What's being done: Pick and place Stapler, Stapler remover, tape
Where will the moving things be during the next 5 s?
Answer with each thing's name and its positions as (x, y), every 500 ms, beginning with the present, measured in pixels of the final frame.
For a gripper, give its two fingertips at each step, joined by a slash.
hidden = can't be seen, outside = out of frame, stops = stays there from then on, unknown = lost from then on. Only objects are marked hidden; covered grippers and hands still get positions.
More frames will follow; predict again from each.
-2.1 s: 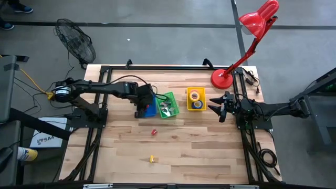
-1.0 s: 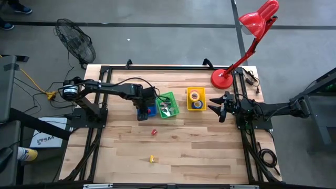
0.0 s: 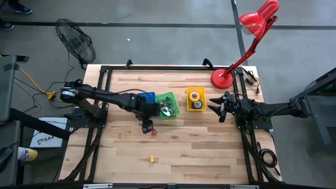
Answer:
robot's left gripper: (149, 117)/(151, 123) (152, 121)/(155, 127) (153, 125)/(156, 131) (153, 127)/(156, 133) (153, 127)/(156, 133) (153, 129)/(154, 132) (149, 128)/(150, 130) (148, 111)/(149, 113) (146, 99)/(147, 101) (146, 101)/(146, 102) (146, 101)/(147, 104)

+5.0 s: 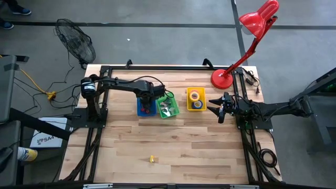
robot's left gripper: (146, 101)/(147, 104) (144, 100)/(145, 105) (147, 108)/(146, 113) (154, 132)/(149, 136) (154, 144)/(149, 147) (155, 155)/(149, 157) (156, 159)/(150, 161) (158, 159)/(150, 161) (157, 159)/(149, 160) (156, 159)/(150, 160) (155, 159)/(152, 160)

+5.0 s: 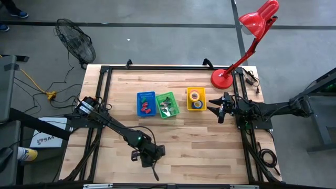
robot's left gripper: (155, 159)/(152, 160) (154, 158)/(152, 159) (149, 148)/(147, 149) (149, 121)/(149, 123) (149, 103)/(150, 105) (148, 98)/(149, 100) (150, 98)/(151, 99) (149, 99)/(151, 101) (148, 98)/(151, 102) (150, 93)/(153, 98) (160, 94)/(160, 101)

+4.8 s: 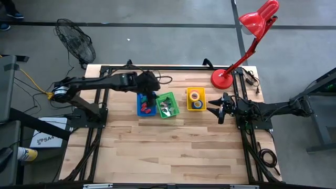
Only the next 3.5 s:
robot's left gripper: (157, 90)/(159, 96) (160, 98)/(159, 105) (144, 100)/(144, 107) (133, 98)/(135, 105) (133, 100)/(134, 106) (133, 100)/(134, 107) (124, 127)/(120, 133) (124, 126)/(120, 132)

